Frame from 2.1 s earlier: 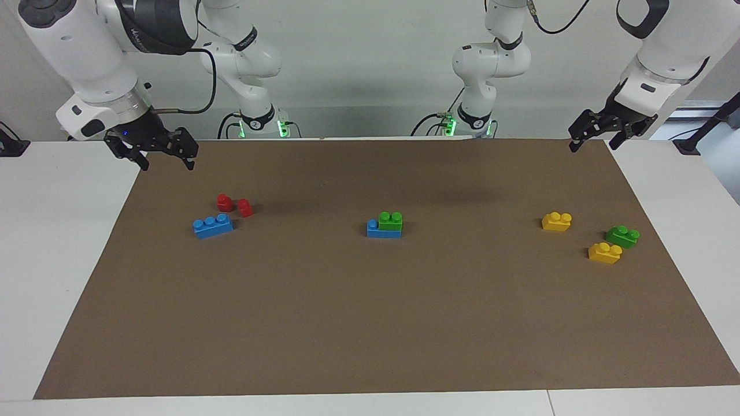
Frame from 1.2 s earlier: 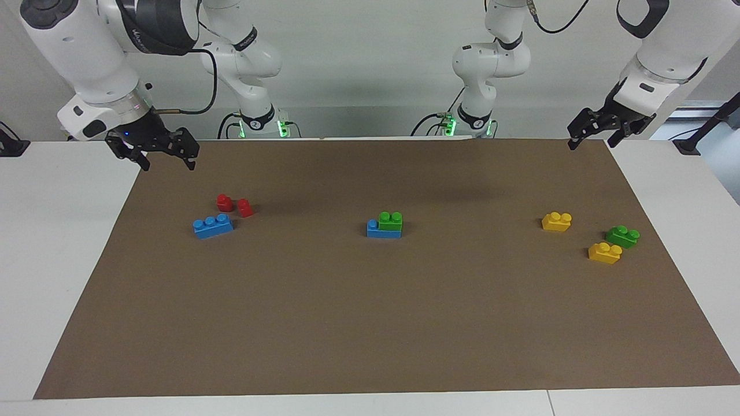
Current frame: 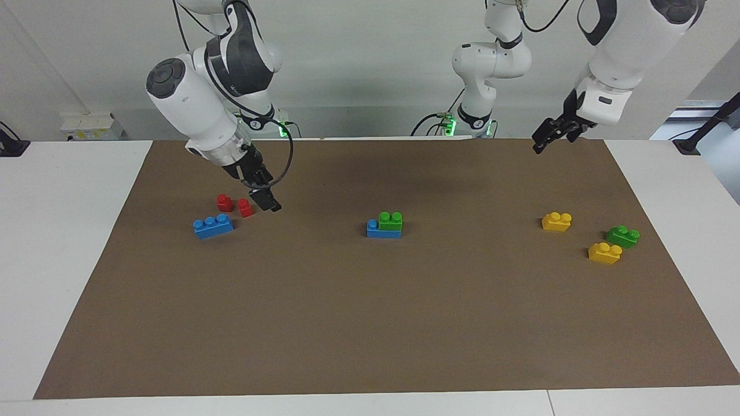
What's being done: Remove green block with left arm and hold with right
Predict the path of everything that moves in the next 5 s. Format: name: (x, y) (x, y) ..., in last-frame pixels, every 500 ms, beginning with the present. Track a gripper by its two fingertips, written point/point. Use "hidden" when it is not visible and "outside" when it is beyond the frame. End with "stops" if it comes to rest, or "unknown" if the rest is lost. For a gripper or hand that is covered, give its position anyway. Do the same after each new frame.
green block: (391, 221) (391, 221) (391, 221) (391, 221) (391, 221) (391, 221) (392, 223) (392, 224) (391, 223) (391, 223) (405, 212)
robot's left gripper: (540, 150)/(571, 139) (485, 159)/(501, 138) (449, 171)/(449, 146) (421, 205)/(415, 181) (409, 215)/(402, 190) (406, 224)/(398, 200) (402, 232)/(394, 208) (401, 233)/(393, 209) (397, 231)/(393, 220) (397, 230)/(394, 221) (411, 216)/(407, 207)
robot's right gripper: (270, 182)/(277, 208) (310, 194)/(312, 223) (338, 205)/(337, 233) (349, 213)/(349, 241) (364, 219)/(363, 245) (371, 220)/(370, 246) (373, 228)/(373, 243) stops

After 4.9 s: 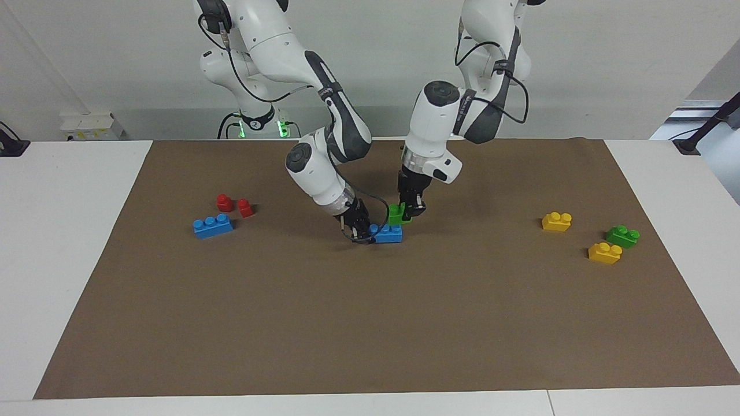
green block: (399, 214) (452, 196) (504, 178) (540, 198) (552, 237) (555, 255) (551, 261) stops
long blue block: (386, 233) (326, 231) (266, 229) (226, 229) (237, 242) (243, 245) stops
robot's left gripper: (408, 219)/(404, 210) (461, 188)/(456, 178) (512, 185)/(509, 175) (552, 206)/(548, 196) (562, 245)/(559, 235) (562, 266)/(560, 256) (559, 269)/(558, 259) (559, 275)/(558, 251) (571, 266)/(570, 240) (567, 227)/(588, 210) (572, 172)/(605, 168)
robot's right gripper: (373, 233)/(373, 242) (340, 236)/(342, 246) (249, 234)/(253, 244) (212, 235)/(215, 244) (225, 246)/(228, 255) (232, 249)/(234, 258) (233, 252)/(233, 262) (230, 241)/(231, 264) (199, 206)/(214, 228) (164, 180)/(201, 186) (161, 161)/(201, 163)

